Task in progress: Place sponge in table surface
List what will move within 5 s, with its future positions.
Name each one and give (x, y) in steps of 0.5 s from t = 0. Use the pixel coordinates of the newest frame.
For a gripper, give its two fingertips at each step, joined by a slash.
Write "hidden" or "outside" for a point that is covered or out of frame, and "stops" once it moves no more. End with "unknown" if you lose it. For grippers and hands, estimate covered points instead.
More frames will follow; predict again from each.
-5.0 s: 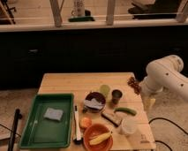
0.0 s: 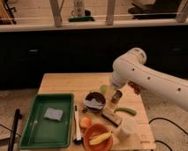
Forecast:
robot's right gripper: (108, 99)/(117, 80) (104, 97)/(114, 79) (100, 95)/(110, 78) (97, 94)/(107, 78) (94, 92)/(104, 76) (91, 91)/(102, 76) (88, 91)/(100, 76) (85, 95)/(96, 79) (78, 101)/(86, 84) (72, 104)/(79, 86) (68, 108)/(74, 88)

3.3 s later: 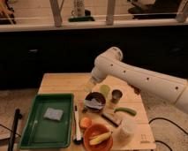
blue-grey sponge: (54, 114) (54, 114) (54, 114) (54, 114) (54, 114) (54, 114) (55, 113) (56, 112) (56, 112) (57, 111) (58, 111)
robot's right gripper: (87, 91)/(99, 77) (80, 99)/(89, 83) (74, 103)/(82, 85) (70, 106)/(76, 87) (66, 110)/(72, 91) (61, 114)/(66, 95) (56, 119)/(61, 99) (53, 121)/(58, 102) (51, 125)/(56, 106) (52, 124)/(57, 108) (55, 119)/(57, 113)

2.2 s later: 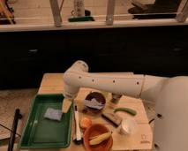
blue-grey sponge: (54, 114) (54, 113) (55, 113) (56, 112) (57, 112) (57, 111) (58, 110) (59, 110) (59, 109) (60, 109) (60, 108)
robot's right gripper: (64, 112)/(69, 93) (58, 116)/(63, 97) (54, 120)/(59, 100) (51, 123)/(56, 104) (51, 125)/(57, 107) (53, 122)/(57, 110) (55, 117)/(56, 115) (56, 114)/(56, 112) (57, 115)/(59, 108) (61, 117)/(65, 104) (63, 114)/(65, 105)

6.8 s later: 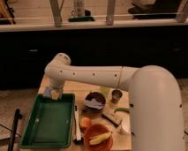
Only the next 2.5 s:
blue-grey sponge: (53, 93) (56, 86) (62, 80) (67, 76) (70, 79) (73, 83)
robot's right gripper: (56, 93)/(56, 92) (59, 87)/(59, 86) (65, 81)/(65, 80) (70, 78)/(70, 77) (73, 81)/(74, 80) (76, 84)/(76, 83)

